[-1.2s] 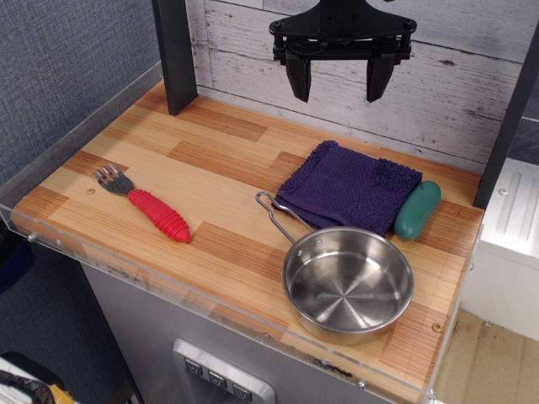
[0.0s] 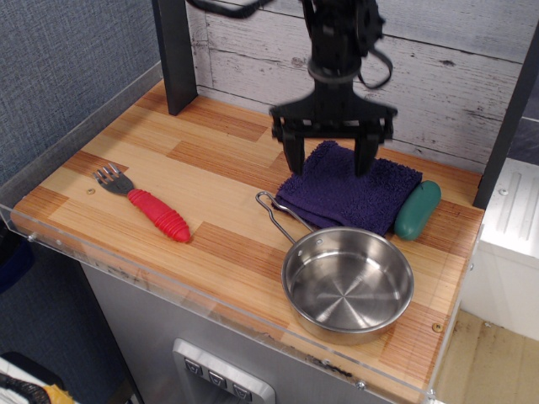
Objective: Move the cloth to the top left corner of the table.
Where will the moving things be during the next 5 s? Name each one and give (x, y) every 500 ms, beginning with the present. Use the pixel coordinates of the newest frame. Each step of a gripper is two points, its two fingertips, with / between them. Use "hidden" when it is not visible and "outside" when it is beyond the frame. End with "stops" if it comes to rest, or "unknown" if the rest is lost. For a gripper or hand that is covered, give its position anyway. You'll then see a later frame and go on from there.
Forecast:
purple cloth: (348, 189) (348, 190) (342, 188) (308, 172) (256, 151) (206, 134) (196, 136) (192, 138) stops
black robot gripper: (298, 175)/(360, 175) (305, 190)/(365, 192) (303, 196)/(362, 197) (272, 179)/(328, 177) (223, 159)/(277, 152) (175, 144)/(225, 133) (162, 141)/(213, 130) (157, 114)/(213, 101) (158, 81)/(219, 66) (158, 74)/(219, 57) (158, 74)/(219, 57)

